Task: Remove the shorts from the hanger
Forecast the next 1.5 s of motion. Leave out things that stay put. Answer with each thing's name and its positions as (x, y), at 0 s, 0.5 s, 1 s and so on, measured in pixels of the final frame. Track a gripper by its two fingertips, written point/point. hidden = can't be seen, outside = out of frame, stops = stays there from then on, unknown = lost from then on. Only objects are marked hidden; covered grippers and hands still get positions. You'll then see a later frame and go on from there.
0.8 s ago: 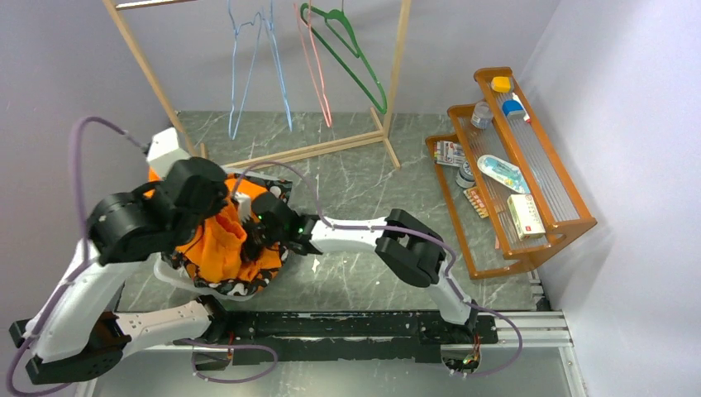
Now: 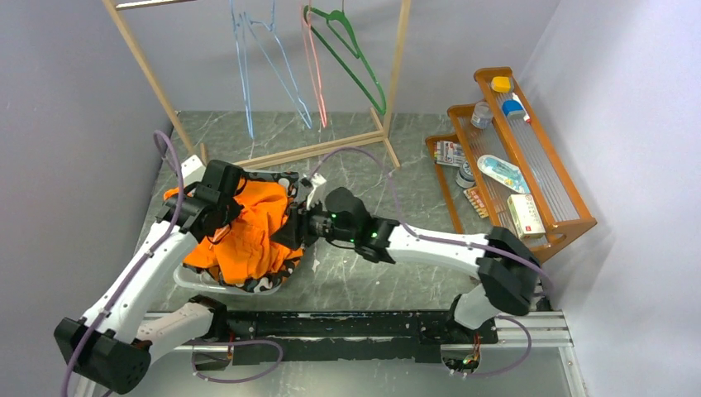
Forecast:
light blue hanger: (243, 72) (251, 71) (251, 71) (257, 69)
robot's left gripper: (228, 212)/(230, 210) (247, 225)/(262, 213) (191, 201)/(219, 174) (152, 191)/(186, 163)
robot's right gripper: (271, 236)/(282, 229) (304, 225)/(323, 216) (379, 181)/(409, 186) (421, 125)/(455, 130)

